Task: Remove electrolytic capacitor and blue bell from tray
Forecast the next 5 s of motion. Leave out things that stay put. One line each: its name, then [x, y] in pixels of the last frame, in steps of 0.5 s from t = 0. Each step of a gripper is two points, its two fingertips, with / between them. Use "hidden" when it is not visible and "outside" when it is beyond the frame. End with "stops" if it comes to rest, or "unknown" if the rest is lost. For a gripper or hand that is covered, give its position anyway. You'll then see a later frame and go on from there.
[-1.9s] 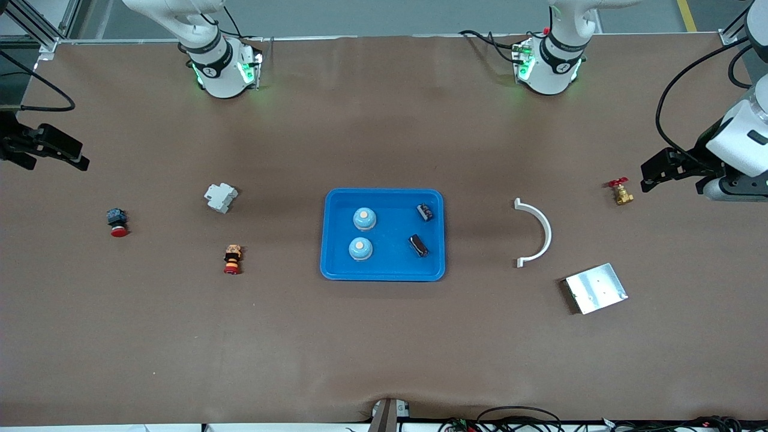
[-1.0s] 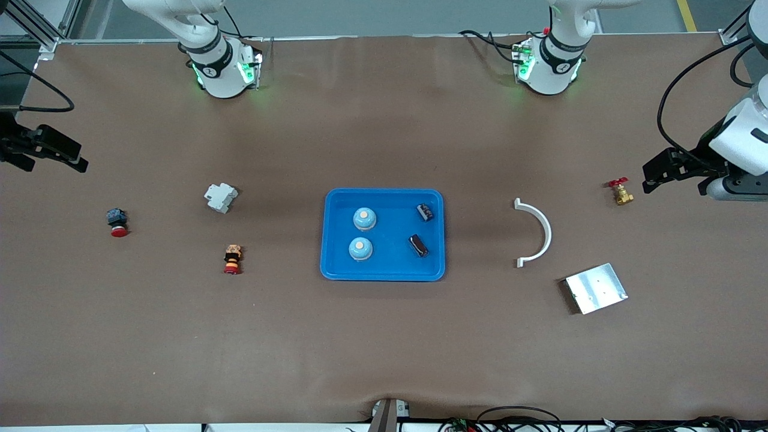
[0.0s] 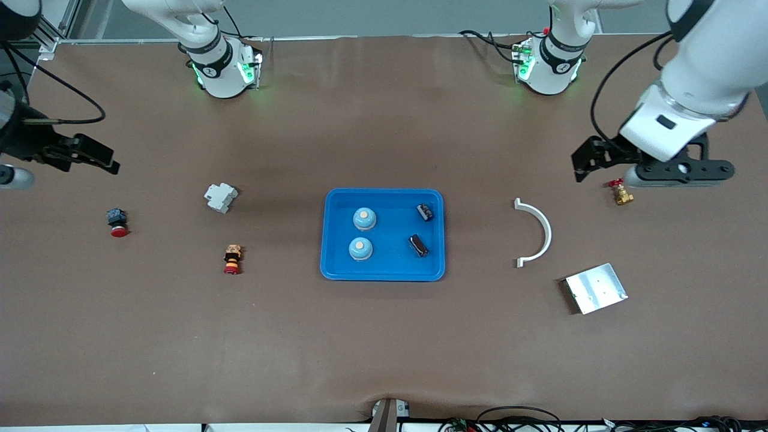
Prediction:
robot's left gripper: [579, 179]/[628, 178] [509, 169]/[554, 162] [447, 188]/[485, 174] [420, 205]/[453, 189] [407, 228]/[436, 211] [404, 251]/[431, 235] [410, 270]/[434, 250] [402, 265]/[425, 245] [406, 259]/[429, 239] stops
robot's right gripper: [72, 167]/[116, 170] [141, 165]/[183, 172] [196, 166]/[234, 176] [264, 175]/[297, 187] [310, 181]/[340, 196] [330, 185]/[358, 199] [339, 194]/[365, 209] [344, 206]/[369, 221] [343, 212]/[368, 227] [350, 212]/[375, 228] [351, 214]/[374, 228]

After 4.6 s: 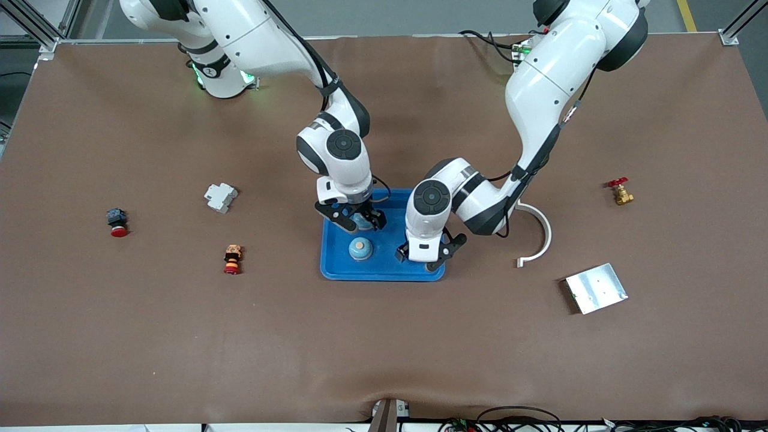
light blue bell: [365, 218] [362, 221] [360, 223] [348, 225] [289, 227] [225, 226] [182, 208] [163, 195] [141, 186] [134, 181] [148, 185]
robot's left gripper: [406, 256]/[428, 235] [405, 255]/[427, 234] [413, 250]/[420, 243] [412, 252]/[420, 245] [419, 258]/[426, 251] [448, 256]/[457, 250] [473, 252]/[484, 248] [488, 251]/[499, 250] [502, 239]/[513, 240] [518, 231]/[528, 233] [516, 232]/[526, 234]
robot's right gripper: [351, 212]/[375, 228] [351, 214]/[374, 228] [355, 217]/[372, 227] [341, 223]/[359, 233] [292, 224]/[313, 233] [214, 227]/[237, 230] [171, 210]/[194, 209] [151, 200]/[173, 197] [128, 190]/[149, 185] [122, 185]/[142, 181] [138, 189]/[156, 184]

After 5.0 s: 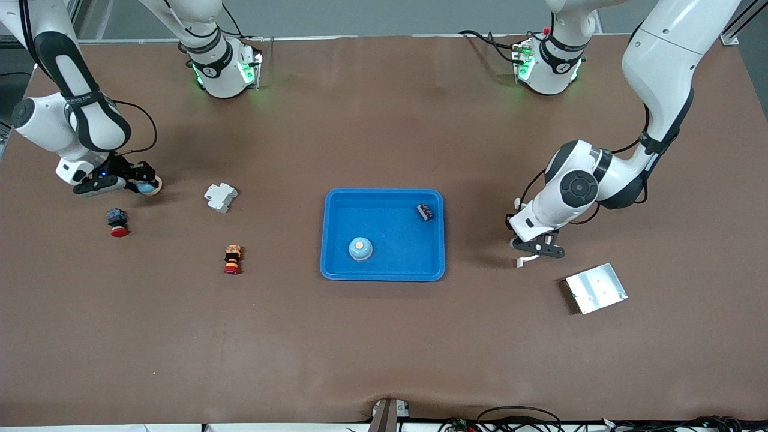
robot's left gripper: [515, 232]/[525, 234] [512, 233]/[521, 236] [508, 235]/[528, 239] [499, 240]/[531, 244] [460, 239]/[491, 234] [425, 227]/[452, 212] [406, 224]/[429, 204] [410, 226]/[432, 206] [409, 230]/[430, 210] [407, 230]/[428, 210] [414, 227]/[422, 218]
robot's right gripper: [138, 190]/[155, 185] [137, 194]/[155, 189] [131, 194]/[158, 187] [134, 199]/[161, 192] [146, 210]/[174, 203] [151, 212]/[182, 208] [180, 202]/[216, 204] [232, 211]/[267, 217] [268, 224]/[301, 233] [310, 227]/[341, 238] [323, 230]/[352, 243]

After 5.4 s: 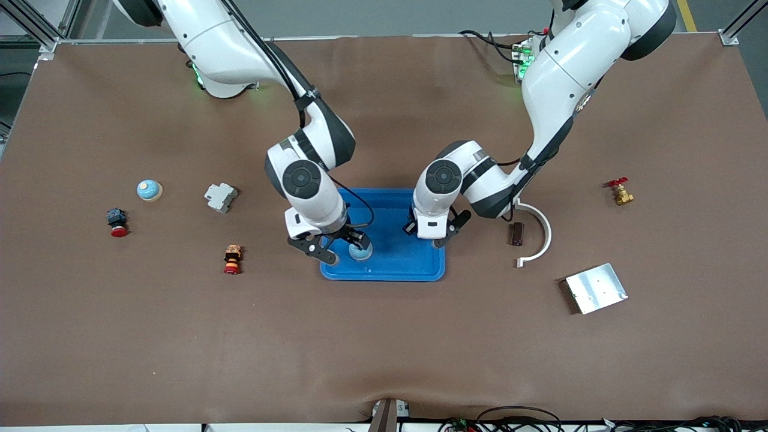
light blue bell: [360, 248] [360, 248] [360, 248] [360, 248] [360, 248] [360, 248] [359, 249] [349, 251] [312, 251] [258, 247] [224, 243]
short black electrolytic capacitor: hidden hidden [472, 235] [505, 233] [536, 232] [554, 232] [557, 234] [560, 239] [562, 241] [563, 241] hidden
robot's left gripper: [414, 228]/[422, 220] [429, 233]/[438, 225] [461, 238]/[472, 233] [505, 237]/[517, 234] [533, 237]/[545, 236] [556, 238]/[568, 239] [558, 242]/[570, 243] stops
robot's right gripper: [332, 233]/[361, 246] [341, 237]/[369, 250] [340, 242]/[368, 255] [346, 243]/[373, 256] [346, 243]/[373, 256] [351, 246]/[370, 255] [352, 245]/[370, 254] [346, 244]/[366, 254] [303, 248]/[325, 255] [251, 243]/[273, 247] [195, 243]/[216, 242]

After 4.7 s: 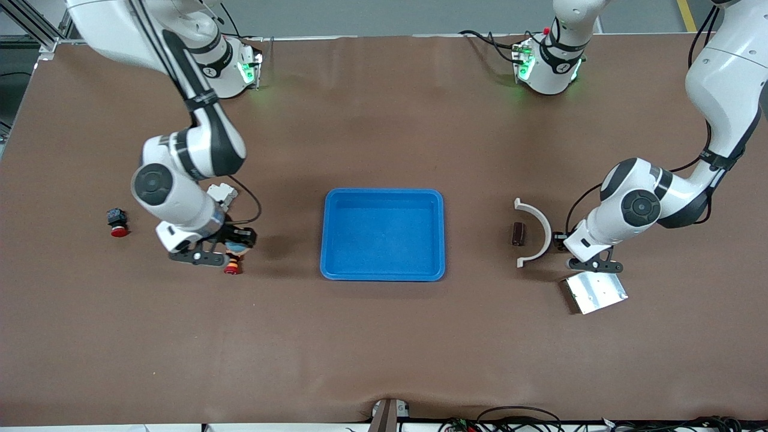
light blue bell: [238, 245] [217, 242] [196, 239] stops
robot's left gripper: [561, 247]/[572, 248] [558, 247]/[576, 248] [555, 247]/[585, 249] [563, 244]/[597, 247] [581, 245]/[619, 245] [622, 244]/[661, 240] [639, 244]/[680, 239] [651, 246]/[693, 239] [655, 246]/[696, 239] [651, 240]/[694, 234] [642, 236]/[687, 231]
robot's right gripper: [229, 242]/[251, 244] [182, 242]/[203, 241] [176, 238]/[196, 237] [180, 237]/[199, 236] [183, 239]/[202, 238] [178, 242]/[204, 240] [181, 247]/[208, 243] [178, 250]/[207, 244] [165, 251]/[196, 247] [156, 253]/[189, 250] [142, 253]/[178, 253]

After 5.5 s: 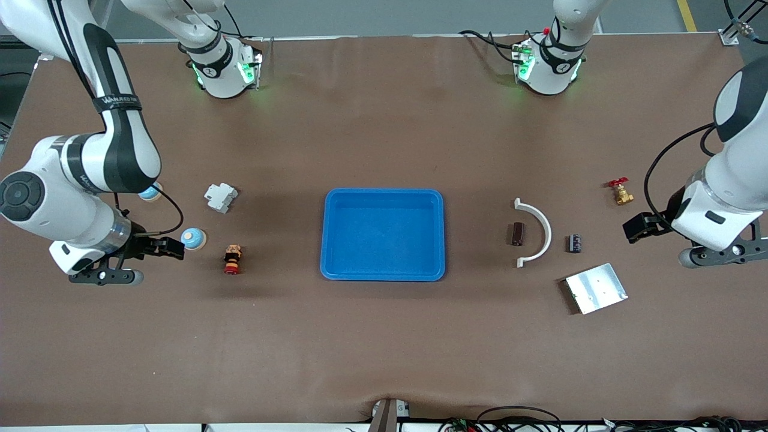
robot's left gripper: [632, 239]/[680, 232] [620, 235]/[667, 224] [615, 227]/[663, 214] [619, 222]/[668, 209] [628, 213]/[678, 199] [644, 204]/[696, 202] [653, 206]/[706, 206] [657, 207]/[709, 205] [666, 207]/[719, 205] stops
robot's right gripper: [143, 256]/[180, 256] [117, 262]/[155, 261] [109, 257]/[150, 254] [75, 232]/[119, 230] [65, 216]/[112, 214] [60, 210]/[108, 208] [57, 201]/[106, 199] [50, 200]/[99, 199] [46, 197]/[95, 197] stops

